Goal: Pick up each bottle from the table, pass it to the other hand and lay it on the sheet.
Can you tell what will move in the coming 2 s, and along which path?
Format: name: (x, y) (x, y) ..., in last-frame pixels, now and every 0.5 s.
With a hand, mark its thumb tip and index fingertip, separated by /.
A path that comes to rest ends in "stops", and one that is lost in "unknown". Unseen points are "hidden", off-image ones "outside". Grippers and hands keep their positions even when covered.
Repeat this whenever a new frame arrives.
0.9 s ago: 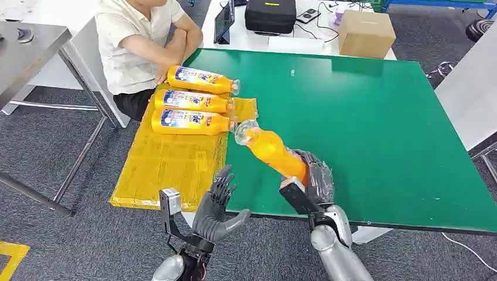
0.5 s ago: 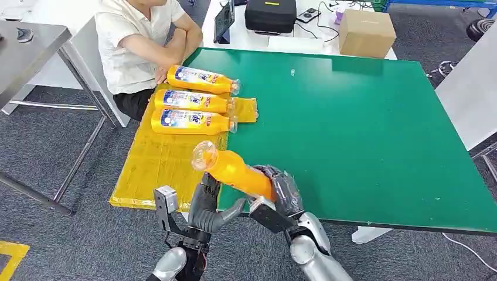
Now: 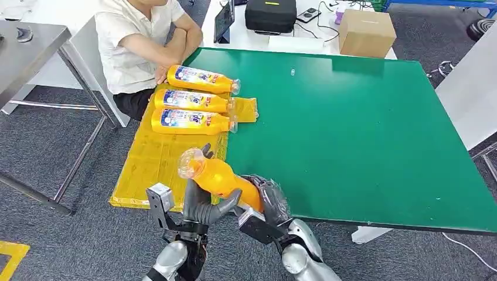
orange detergent bottle: (223, 181) (220, 179) (210, 173) (182, 156) (203, 171)
left robot hand: (239, 191)/(208, 145) (236, 187)/(217, 159) (225, 172)/(198, 154) (207, 161)/(169, 148) (210, 181)/(221, 154)
right robot hand: (237, 207)/(238, 177) (235, 206)/(238, 175) (226, 215)/(238, 161) (249, 221)/(269, 158) (304, 207)/(335, 140)

